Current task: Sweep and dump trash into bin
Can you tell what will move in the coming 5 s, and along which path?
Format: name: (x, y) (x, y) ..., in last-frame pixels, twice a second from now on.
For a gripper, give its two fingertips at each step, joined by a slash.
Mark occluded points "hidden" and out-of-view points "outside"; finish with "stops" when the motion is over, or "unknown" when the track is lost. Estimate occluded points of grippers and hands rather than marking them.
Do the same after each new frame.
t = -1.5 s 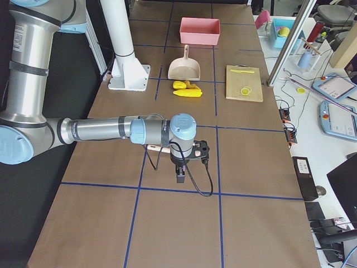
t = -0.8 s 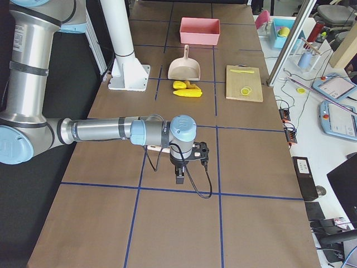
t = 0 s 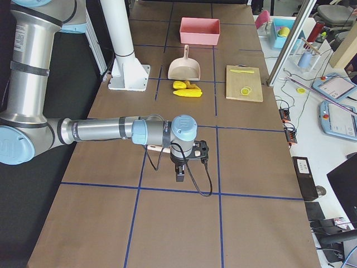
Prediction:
beige hand brush with dark bristles: (178, 152) (178, 152) (178, 152) (178, 152) (178, 152) (178, 152) (178, 146) (178, 138) (178, 129) (180, 119) (181, 109)
robot's left gripper: outside outside outside/(198, 1) outside/(199, 1) outside/(199, 1) outside/(200, 2) (202, 3)/(200, 8) (206, 14)/(201, 18) (205, 28)/(196, 31) (198, 39)/(188, 39) (194, 47)/(183, 47)
robot's right gripper: (177, 160)/(178, 178) (177, 148)/(177, 166) (174, 130)/(172, 146) (168, 134)/(167, 148) (166, 138)/(163, 151) (162, 142)/(160, 155) (161, 145)/(158, 155) (160, 141)/(160, 145) (161, 125)/(161, 129) (167, 108)/(167, 111) (166, 101)/(166, 105)

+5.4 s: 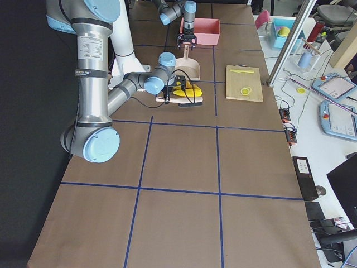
beige hand brush with dark bristles: (182, 101) (181, 101) (179, 101) (180, 101) (179, 99) (178, 96) (177, 93) (178, 89) (178, 85) (179, 80) (181, 76)
yellow toy corn cob: (188, 93) (188, 93) (188, 93) (188, 93) (188, 93) (188, 93) (188, 92) (188, 87) (189, 82) (189, 78) (190, 74)
yellow toy potato: (179, 85) (179, 85) (179, 85) (179, 85) (179, 85) (179, 85) (179, 84) (179, 80) (179, 77) (180, 73) (181, 70)
tan toy ginger root: (192, 86) (192, 86) (192, 86) (192, 86) (192, 86) (192, 86) (193, 85) (194, 80) (196, 76) (197, 72) (195, 70)
robot's left gripper: (190, 51)/(179, 51) (189, 54)/(179, 53) (186, 55)/(181, 55) (185, 54)/(182, 54) (186, 55)/(182, 54) (186, 55)/(182, 55) (186, 55)/(182, 55) (188, 56)/(184, 56) (187, 57)/(183, 57) stops
robot's right gripper: (166, 100)/(166, 104) (164, 101)/(164, 104) (163, 100)/(163, 103) (163, 99)/(163, 103) (165, 95)/(165, 98) (165, 92)/(165, 95) (161, 91)/(161, 94) (163, 88)/(162, 91) (163, 83)/(163, 86) (164, 77)/(164, 80) (166, 72)/(166, 75)

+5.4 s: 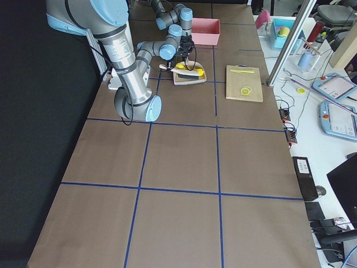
beige hand brush with dark bristles: (182, 72) (184, 70) (188, 69) (193, 69) (195, 78) (197, 87) (197, 95) (197, 100) (196, 103) (195, 106) (195, 107)
beige dustpan: (190, 71) (192, 71) (197, 66) (204, 60) (208, 44) (212, 28) (211, 16) (208, 9) (206, 8) stops
yellow toy corn cob: (191, 72) (194, 73) (200, 70) (208, 63) (211, 47) (214, 30) (213, 18) (211, 12) hidden hidden hidden
yellow toy potato: (181, 68) (184, 72) (188, 69) (194, 63) (199, 47) (203, 30) (203, 19) (200, 15) (194, 21) (189, 28) (187, 31)
tan toy ginger root: (194, 68) (194, 69) (198, 65) (203, 59) (206, 43) (209, 26) (208, 14) (205, 10) (201, 19) (196, 27) (195, 30)
robot's left gripper: (186, 58)/(182, 59) (186, 58)/(182, 58) (187, 58)/(183, 59) (193, 52)/(189, 53) (198, 37)/(195, 38) (199, 18)/(196, 20) (196, 3)/(193, 4) outside outside outside outside
robot's right gripper: (168, 69)/(168, 72) (169, 66)/(169, 69) (171, 63)/(170, 66) (177, 65)/(176, 68) (180, 74)/(179, 77) (180, 83)/(179, 86) (180, 91)/(179, 94) (179, 98)/(179, 101) (178, 102)/(178, 105) stops

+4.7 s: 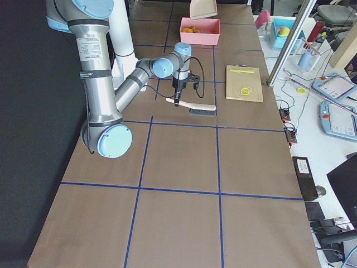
beige hand brush with dark bristles: (195, 107) (195, 107) (194, 107) (193, 108) (191, 109) (187, 117) (187, 117) (187, 117) (187, 117) (187, 118) (184, 126)
beige dustpan: (203, 7) (204, 10) (199, 23) (194, 36) (189, 50) (186, 59) (186, 62) (186, 65) stops
robot's left gripper: outside outside outside/(202, 0) (199, 20)/(195, 20) (191, 36)/(187, 35) (188, 45)/(184, 44) (188, 48)/(184, 47) (189, 53)/(185, 52) (191, 53)/(187, 53) (195, 52)/(185, 52) (196, 48)/(185, 48)
robot's right gripper: (177, 103)/(176, 106) (177, 103)/(176, 106) (177, 102)/(176, 105) (176, 102)/(176, 105) (173, 107)/(173, 110) (170, 114)/(169, 117) (169, 115)/(169, 118) (169, 115)/(169, 118) (169, 114)/(169, 117) (169, 114)/(169, 117) (167, 119)/(166, 122)

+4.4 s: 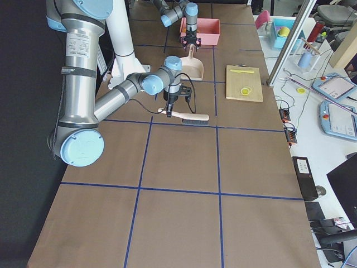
beige hand brush with dark bristles: (187, 117) (185, 125) (182, 133) (180, 141) (179, 143) stops
robot's left gripper: (194, 53)/(186, 52) (196, 49)/(185, 49) (198, 39)/(187, 40) (203, 27)/(192, 29) (204, 23)/(194, 26) (204, 23)/(194, 25) (205, 22)/(195, 25) (209, 7)/(200, 12) outside outside outside
robot's right gripper: (169, 114)/(169, 117) (167, 118)/(167, 121) (163, 129)/(163, 132) (161, 137)/(161, 141) (160, 140)/(159, 144) (159, 141)/(159, 145) (160, 138)/(158, 146) (167, 126)/(163, 140) (171, 140)/(168, 156) (172, 155)/(171, 173) (174, 157)/(173, 175)

